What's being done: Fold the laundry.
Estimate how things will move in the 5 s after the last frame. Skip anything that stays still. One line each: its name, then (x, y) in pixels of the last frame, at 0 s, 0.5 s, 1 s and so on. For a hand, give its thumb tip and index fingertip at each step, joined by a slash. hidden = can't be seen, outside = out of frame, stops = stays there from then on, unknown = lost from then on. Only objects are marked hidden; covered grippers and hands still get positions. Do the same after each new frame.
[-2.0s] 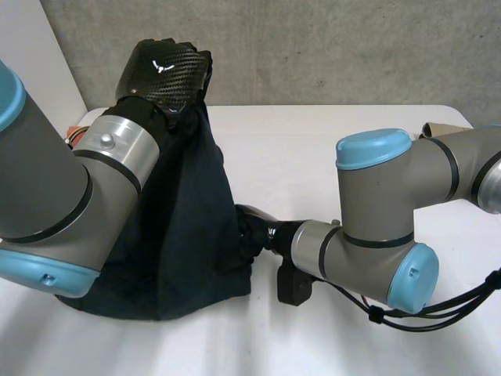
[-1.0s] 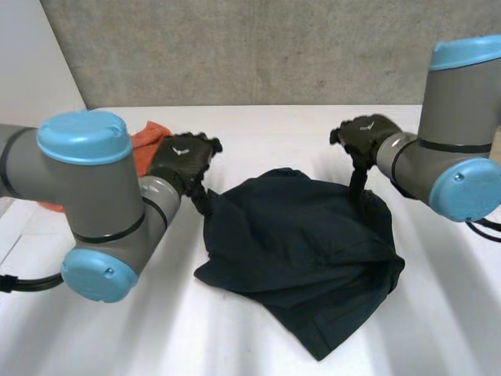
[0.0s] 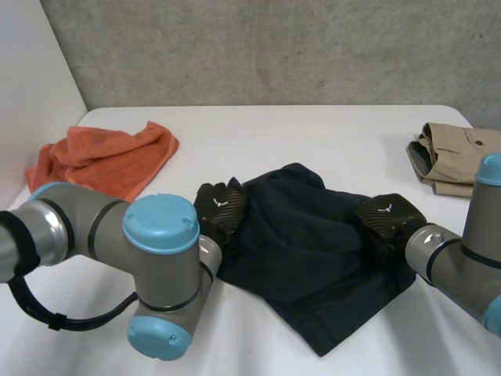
dark navy shorts: (309, 252) (301, 128) (262, 85) (264, 89) (265, 136) (265, 214) (256, 259) (255, 259) stops
left robot hand: (243, 215) (166, 49) hidden hidden hidden (182, 309) (172, 294) (203, 187) (203, 190) (181, 199) (185, 202)
right robot hand: (371, 249)/(356, 223) (415, 67)/(394, 35) outside outside outside (356, 299)/(340, 276) (365, 306)/(347, 282) (361, 301)/(343, 278) (360, 304)/(342, 280) stops

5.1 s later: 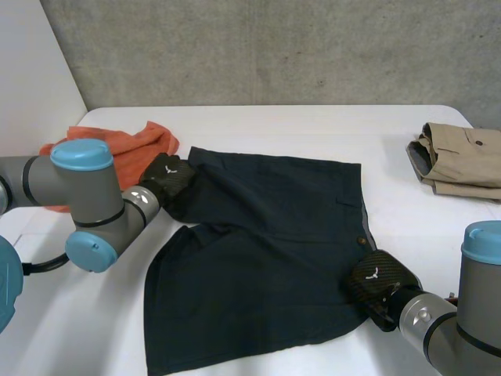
dark navy shorts: (252, 258) (252, 258) (252, 258) (251, 255) (254, 249) (259, 245) (272, 245) (281, 239) (283, 221) stops
left robot hand: (186, 202) (183, 204) (168, 206) (143, 209) (159, 277) (180, 332) (186, 266) (193, 214) (203, 183) (198, 192) (188, 211)
right robot hand: (361, 306)/(343, 283) (361, 307)/(343, 284) (361, 307)/(343, 284) (362, 288)/(343, 260) (362, 273)/(345, 243) (366, 261)/(350, 230) (380, 256)/(363, 225) (386, 238)/(367, 200) (377, 202)/(357, 144) (414, 209)/(391, 156) (462, 228)/(436, 185)

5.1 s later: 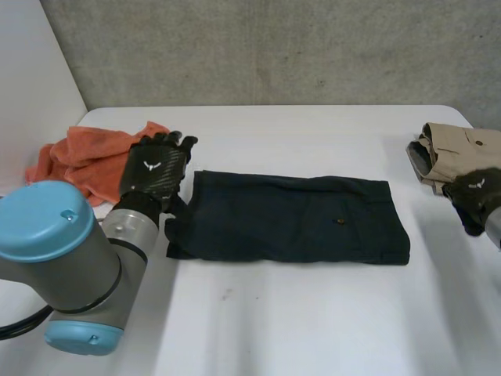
dark navy shorts: (287, 219) (287, 219) (298, 221) (316, 221) (300, 228) (288, 235) (289, 236) (287, 233) (317, 193) (402, 103) (458, 76)
left robot hand: (186, 215) (186, 214) (186, 217) (185, 203) (216, 195) (241, 219) (246, 234) (246, 223) stops
right robot hand: (472, 232)/(445, 191) (422, 252)/(404, 206) (404, 255)/(395, 213) (364, 223)/(343, 188) (330, 217)/(307, 154) (340, 236)/(319, 166) (340, 268)/(315, 204) (319, 279)/(297, 218) (349, 217)/(335, 175) (441, 123)/(428, 88) (497, 67)/(484, 35)

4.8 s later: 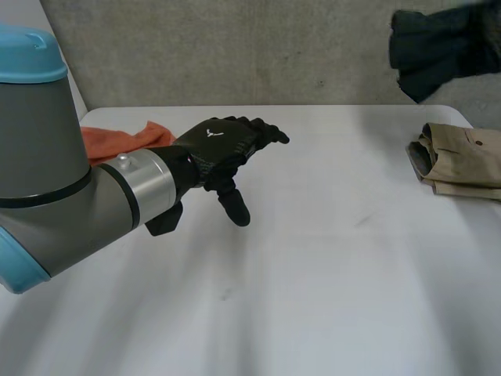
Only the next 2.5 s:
dark navy shorts: (452, 49) (466, 117) (466, 149) stops
orange towel: (102, 166) (102, 166) (102, 166) (102, 166) (106, 164) (199, 218)
left robot hand: (244, 223) (246, 227) (213, 215) (129, 178) (91, 173) (191, 216)
right robot hand: (497, 67)/(484, 35) outside outside (330, 233)/(305, 166) (331, 263)/(303, 195) (354, 257)/(331, 189)

